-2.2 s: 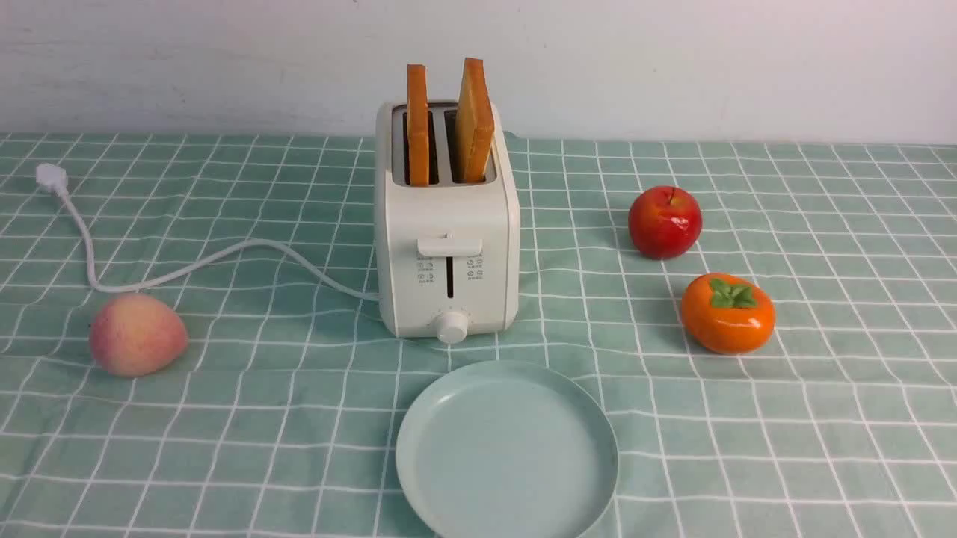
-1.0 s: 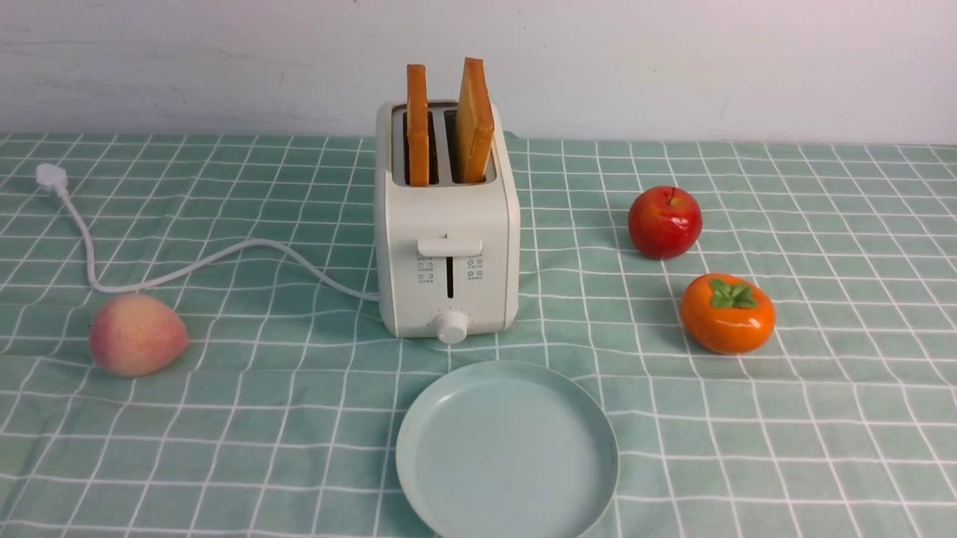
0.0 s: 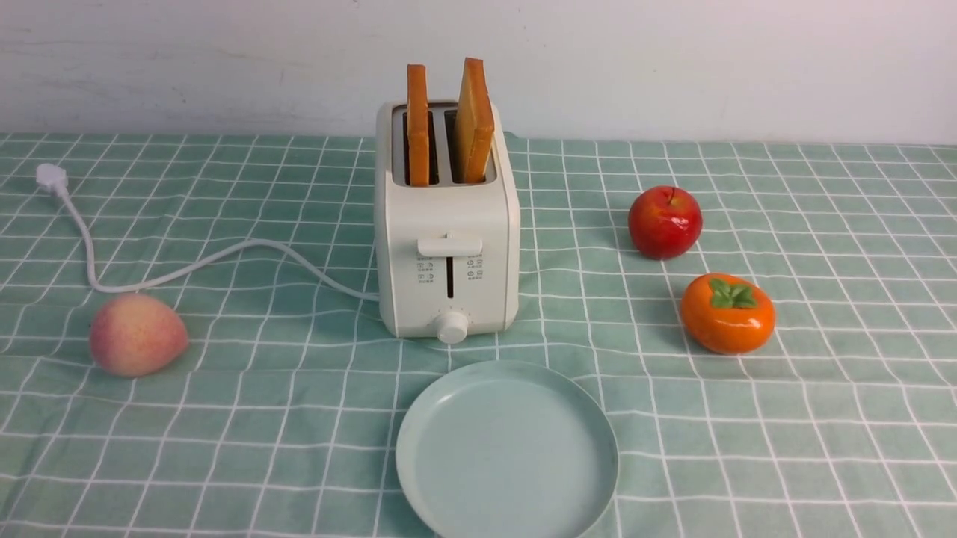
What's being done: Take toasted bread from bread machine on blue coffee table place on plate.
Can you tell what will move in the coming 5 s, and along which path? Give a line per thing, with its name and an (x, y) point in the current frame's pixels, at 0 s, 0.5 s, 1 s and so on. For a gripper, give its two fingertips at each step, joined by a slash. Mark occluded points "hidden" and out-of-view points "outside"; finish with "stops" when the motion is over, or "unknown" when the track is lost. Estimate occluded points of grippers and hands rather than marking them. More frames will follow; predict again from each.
toasted bread slice: (474, 136) (474, 136) (474, 136) (474, 136) (474, 136) (501, 99) (591, 131) (603, 300) (473, 429) (495, 448) (504, 456)
robot's left gripper: outside outside outside (7, 338)/(49, 320) (75, 370)/(112, 347) (77, 403)/(115, 380) (79, 407)/(117, 384) (80, 416)/(118, 393) (92, 431)/(130, 406) (183, 228)/(220, 199) (351, 100)/(423, 73)
robot's right gripper: outside outside outside (690, 165)/(717, 163) (488, 97)/(541, 94) (467, 130)/(493, 128) outside (567, 309)/(582, 309) (485, 381)/(526, 391) (740, 239)/(812, 246) (788, 270)/(855, 264)

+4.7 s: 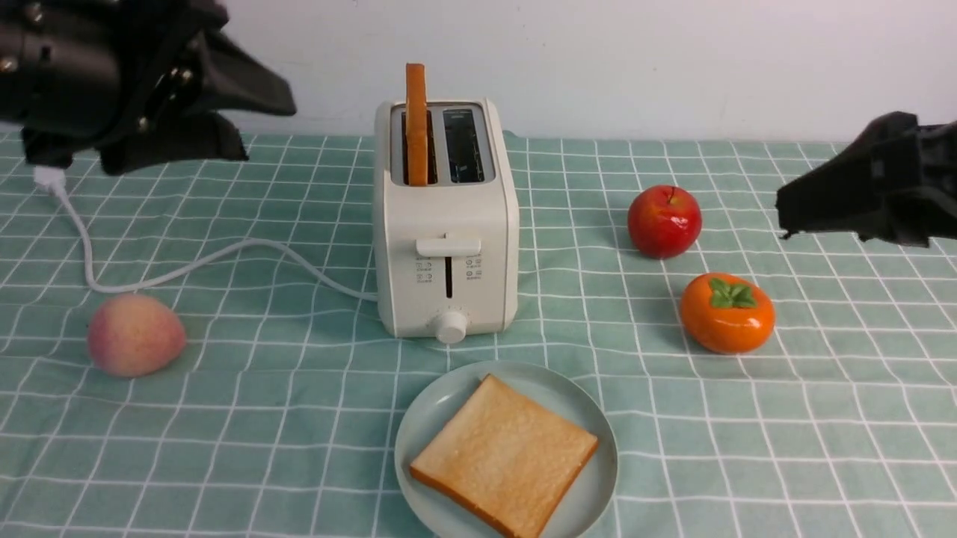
toasted bread slice: (417, 139) (417, 139) (397, 112) (328, 35) (392, 193) (457, 352) (495, 447) stops
robot's left gripper: (246, 141)/(294, 103) (364, 94)/(436, 76) (412, 136)/(442, 130) outside (523, 320)/(535, 318) (462, 400)/(510, 395) (235, 157)/(307, 166) (134, 431)/(134, 431) outside outside outside
robot's right gripper: (778, 212)/(847, 213) (789, 280)/(855, 274) (790, 282)/(857, 275) (806, 290)/(875, 279) (808, 296)/(878, 284) (808, 303)/(876, 291) (851, 291)/(894, 282) (922, 491)/(922, 491) outside outside outside

